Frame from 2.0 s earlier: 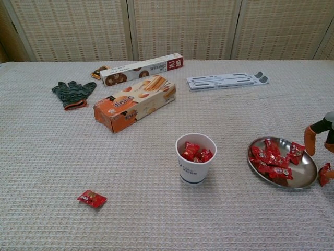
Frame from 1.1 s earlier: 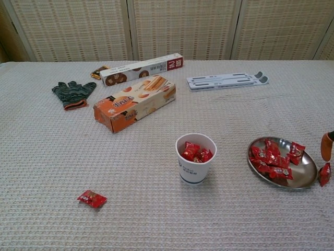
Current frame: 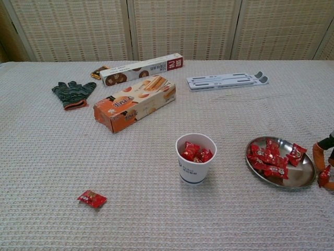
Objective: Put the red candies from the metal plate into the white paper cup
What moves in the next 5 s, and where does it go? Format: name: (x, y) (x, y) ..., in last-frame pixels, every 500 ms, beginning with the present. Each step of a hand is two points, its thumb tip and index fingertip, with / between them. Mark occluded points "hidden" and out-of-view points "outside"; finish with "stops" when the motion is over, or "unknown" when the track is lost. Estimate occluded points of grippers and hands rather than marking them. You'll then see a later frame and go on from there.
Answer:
red wrapped candy: (325, 176) (323, 175) (292, 147) (229, 130) (199, 137) (191, 138) (186, 143) stops
robot hand with orange fingertips: (323, 185)/(321, 170) (318, 182)/(322, 170) (287, 154)/(292, 142) (225, 139)/(229, 125) (195, 145)/(199, 131) (188, 146)/(189, 132) (190, 145)/(185, 131) (199, 141)/(189, 121) (222, 125)/(212, 104) (183, 138)/(174, 118) (149, 154)/(142, 136)

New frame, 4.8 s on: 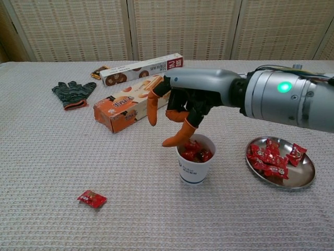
red wrapped candy: (92, 199) (92, 199) (92, 199) (92, 199) (91, 198) (88, 197) (87, 198) (88, 193) (87, 173) (135, 132) (171, 132)
robot hand with orange fingertips: (162, 145)/(153, 125) (135, 164)/(128, 147) (110, 185)/(105, 170) (103, 199)/(99, 184) (99, 204)/(95, 189) (93, 206)/(89, 192) (92, 208)/(89, 194) (91, 203)/(90, 189) (89, 181)/(90, 168) (136, 141)/(137, 127) (172, 140)/(173, 127)

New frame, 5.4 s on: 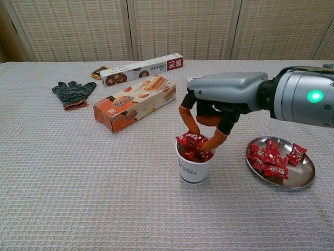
red wrapped candy: (195, 139) (201, 138) (204, 145) stops
red wrapped candy: (276, 172) (276, 172) (276, 172) (276, 172) (276, 172) (276, 172) (276, 172) (277, 171) (271, 159) (247, 145) (213, 133)
robot hand with orange fingertips: (197, 148)/(197, 134) (202, 145)/(199, 132) (203, 145)/(192, 131) (230, 139)/(219, 122) (264, 156)/(252, 139) (278, 173)/(264, 155) (281, 177)/(268, 160) (277, 180)/(270, 165) (266, 168)/(266, 154) (240, 153)/(244, 140) (206, 141)/(210, 127)

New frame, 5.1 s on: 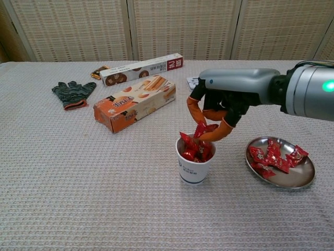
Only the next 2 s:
red wrapped candy: (206, 130) (195, 136) (188, 153) stops
robot hand with orange fingertips: (199, 138)/(204, 125) (189, 144)/(192, 131) (193, 148)/(187, 136) (210, 140)/(201, 122) (257, 120)/(247, 100)

